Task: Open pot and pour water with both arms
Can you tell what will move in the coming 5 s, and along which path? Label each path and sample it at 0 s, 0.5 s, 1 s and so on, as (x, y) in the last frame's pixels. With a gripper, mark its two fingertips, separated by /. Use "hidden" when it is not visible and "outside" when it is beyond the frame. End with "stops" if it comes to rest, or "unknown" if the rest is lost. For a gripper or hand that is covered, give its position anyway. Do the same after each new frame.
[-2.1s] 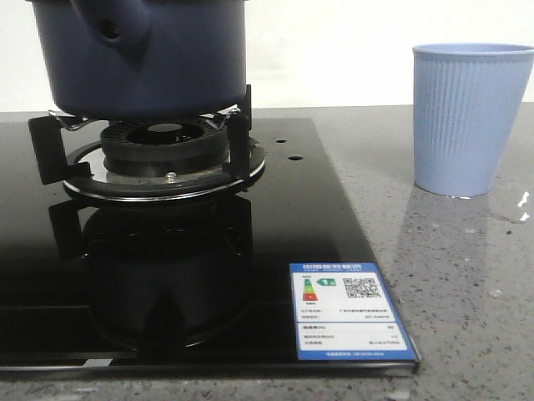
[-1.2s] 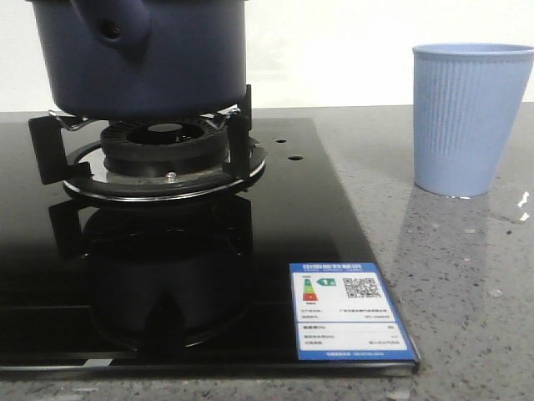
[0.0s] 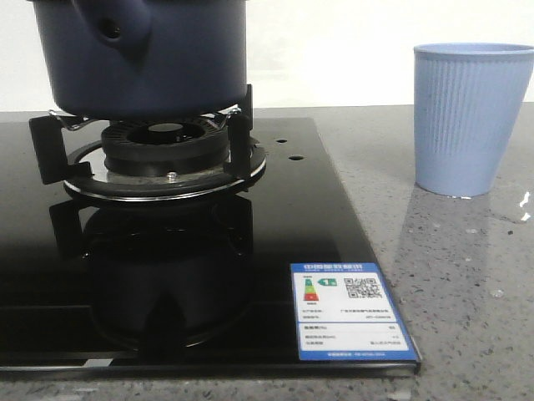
right gripper: outside outside outside outside outside outside outside outside outside (459, 27)/(472, 27) (444, 54)/(461, 51)

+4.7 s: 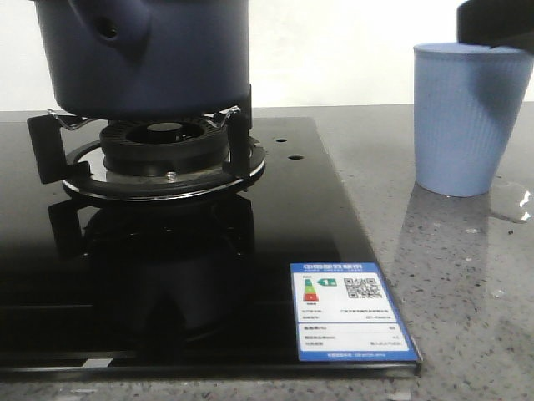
right gripper: (459, 27)/(472, 27) (435, 72)/(454, 67) (417, 90)/(438, 80) outside outside outside outside outside outside outside outside

